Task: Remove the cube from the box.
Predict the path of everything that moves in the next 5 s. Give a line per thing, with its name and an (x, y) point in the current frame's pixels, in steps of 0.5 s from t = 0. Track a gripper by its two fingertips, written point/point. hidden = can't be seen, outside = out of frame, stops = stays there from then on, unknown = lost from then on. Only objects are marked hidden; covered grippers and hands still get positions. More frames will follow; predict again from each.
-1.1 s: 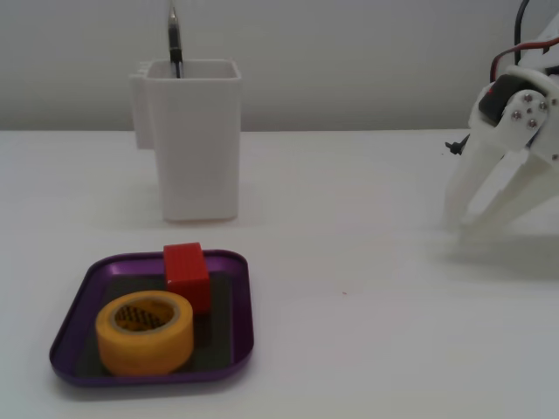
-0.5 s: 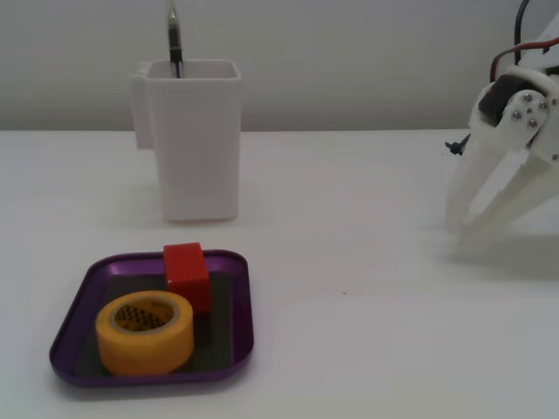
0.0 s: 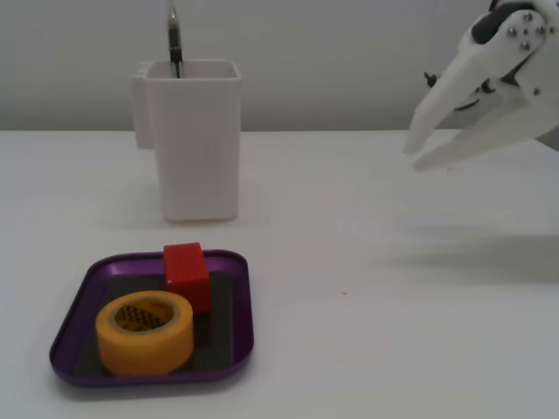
red cube: (187, 278) (187, 278) (187, 278) (188, 278) (190, 278) (201, 276) (168, 218) (180, 64) (306, 88) (363, 242) (350, 244)
purple tray: (156, 318) (156, 318) (156, 318) (156, 318) (156, 318) (156, 329) (156, 334) stops
yellow tape roll: (145, 333) (145, 333) (145, 333) (145, 333) (146, 333) (152, 342) (159, 350) stops
white robot gripper: (409, 153)/(417, 167) (310, 184)/(347, 198) (211, 215)/(278, 229) (167, 246)/(244, 258) (160, 279)/(235, 285) (169, 286)/(222, 290) (135, 230)/(190, 237) (152, 77)/(196, 95) (283, 95)/(325, 105) (336, 251)/(381, 255) (316, 223)/(379, 237)

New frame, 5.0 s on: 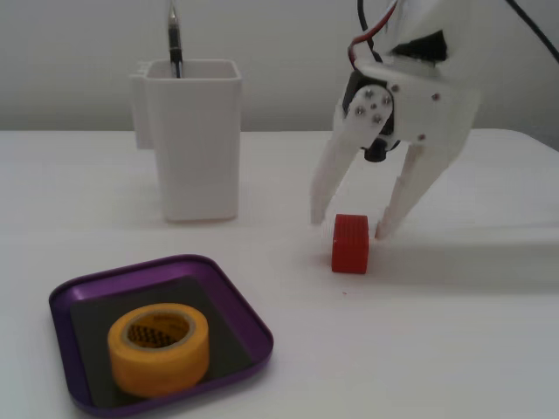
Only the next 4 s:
white robot gripper: (316, 223)/(379, 237) (352, 219)/(402, 235) (389, 214)/(425, 232) (422, 213)/(443, 229) (434, 219)/(445, 229) stops

